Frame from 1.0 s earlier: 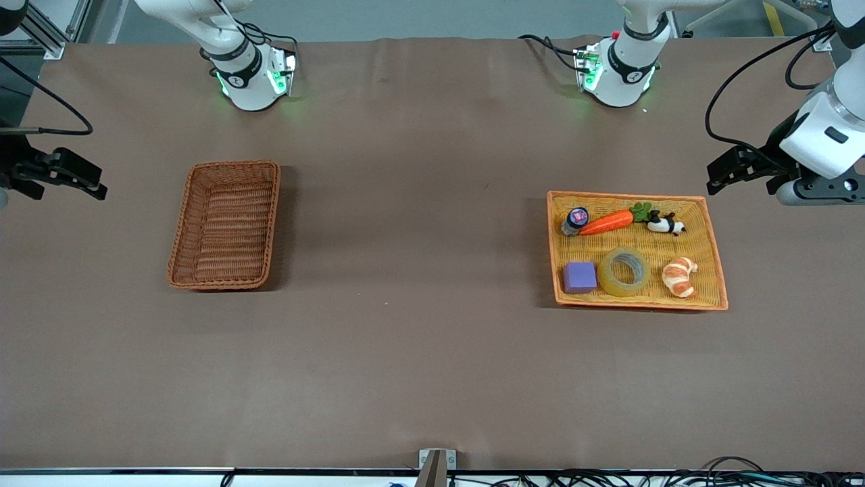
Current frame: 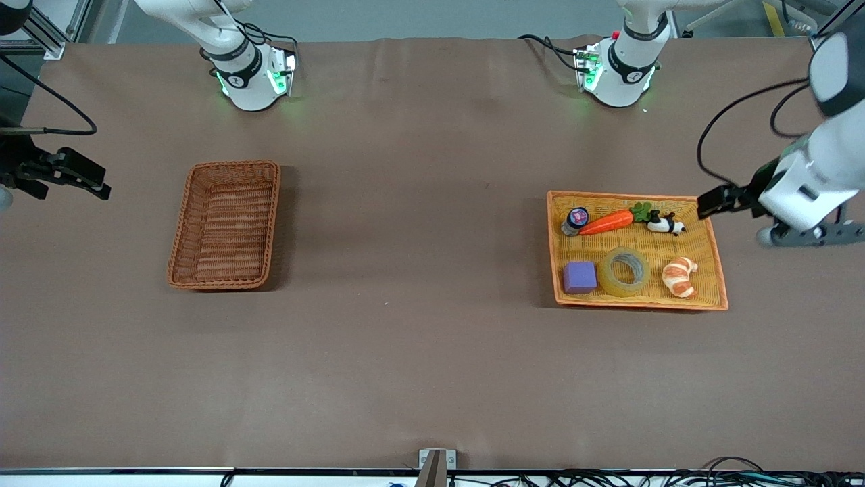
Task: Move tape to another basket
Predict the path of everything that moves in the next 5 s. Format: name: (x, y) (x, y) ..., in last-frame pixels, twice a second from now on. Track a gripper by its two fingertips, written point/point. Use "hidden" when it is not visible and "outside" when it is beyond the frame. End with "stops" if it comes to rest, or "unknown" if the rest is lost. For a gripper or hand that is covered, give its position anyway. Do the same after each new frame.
yellow tape roll: (623, 273) (623, 273) (623, 273) (623, 273) (623, 273) (629, 269) (624, 258) (527, 253) (435, 255) (381, 252) (385, 253)
robot's left gripper: (702, 214)/(751, 212) (668, 258)/(710, 256) (643, 272)/(681, 271) (628, 275)/(664, 275) (629, 270)/(654, 270) (642, 271)/(651, 271) (646, 255)/(655, 257) (546, 253)/(555, 253) (440, 253)/(449, 252) (393, 248)/(401, 247) (394, 253)/(413, 250)
robot's right gripper: (49, 194)/(106, 194) (56, 194)/(113, 194) (57, 195)/(114, 195) (57, 195)/(114, 195) (57, 195)/(115, 195) (57, 195)/(115, 195) (57, 195)/(114, 195) (54, 196)/(111, 196) (61, 199)/(118, 199) (149, 242)/(199, 237) (229, 261)/(272, 258)

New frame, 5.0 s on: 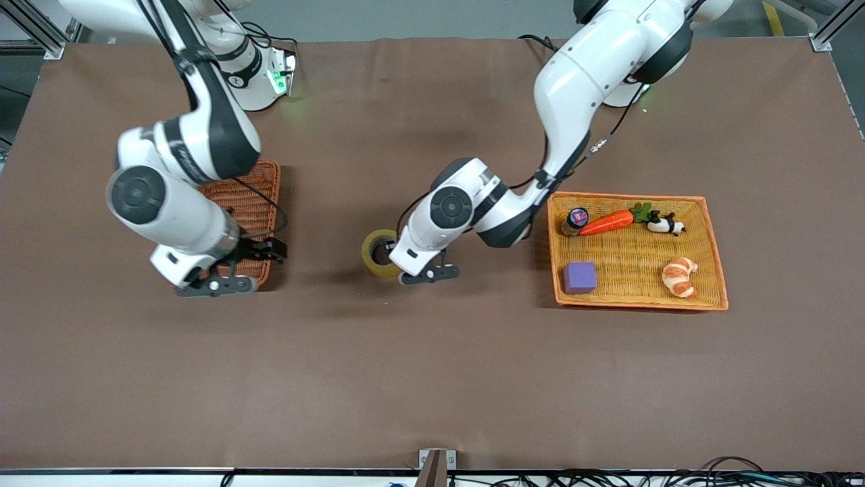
yellow tape roll: (385, 253) (385, 253) (385, 253) (385, 253) (381, 255) (334, 255) (249, 233) (225, 226) stops
robot's left gripper: (396, 254)/(416, 251) (468, 278)/(507, 267) (548, 271)/(592, 263) (593, 246)/(640, 242) (647, 229)/(696, 229) (723, 206)/(775, 206) (713, 205)/(765, 205) (721, 206)/(773, 205) (725, 207)/(777, 206) (738, 208)/(792, 205) (739, 209)/(792, 206)
robot's right gripper: (233, 263)/(277, 259) (307, 267)/(345, 266) (348, 256)/(383, 253) (352, 256)/(384, 252) (364, 257)/(372, 256) (306, 260)/(315, 260) (220, 236)/(229, 236) (198, 230)/(207, 228) (201, 227)/(211, 226) (184, 237)/(214, 233) (105, 232)/(152, 228)

